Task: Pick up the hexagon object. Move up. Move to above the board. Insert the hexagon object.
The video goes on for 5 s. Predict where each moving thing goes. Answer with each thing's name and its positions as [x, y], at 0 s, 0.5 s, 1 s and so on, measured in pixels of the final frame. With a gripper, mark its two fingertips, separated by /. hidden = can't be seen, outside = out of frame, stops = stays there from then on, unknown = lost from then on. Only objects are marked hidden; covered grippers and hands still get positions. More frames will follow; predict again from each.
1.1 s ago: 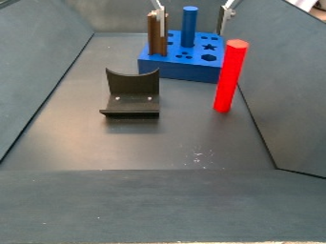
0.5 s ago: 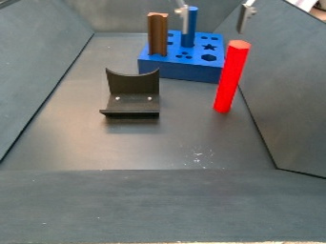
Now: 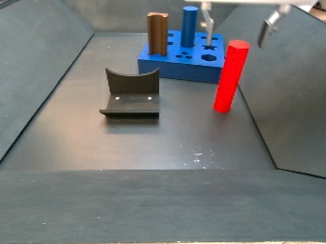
red hexagonal peg: [231, 76] [231, 76] [233, 75] [234, 71] [235, 67] [242, 48] [257, 29] [269, 10] [270, 0] [249, 0] [227, 0]
gripper: [212, 44]/[257, 47] [217, 57]/[260, 63] [225, 64]/[244, 68] [229, 62]/[248, 65] [227, 56]/[246, 59] [234, 35]/[254, 38] [249, 13]/[272, 16] outside outside outside outside

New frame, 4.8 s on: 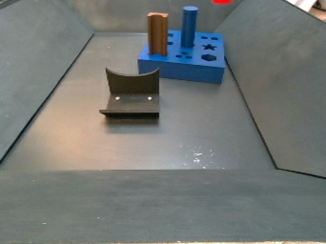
red hexagonal peg: [227, 0] hidden [204, 0] [214, 5] [221, 17] [219, 25] [215, 26] [212, 25] [212, 28] [209, 34] [206, 35]
gripper: outside outside outside outside [217, 9]/[233, 10] [211, 15]/[226, 16] [208, 16]/[223, 16] [205, 15]/[221, 15] [205, 18]/[220, 19] [201, 28]/[216, 28] [198, 32]/[213, 32]

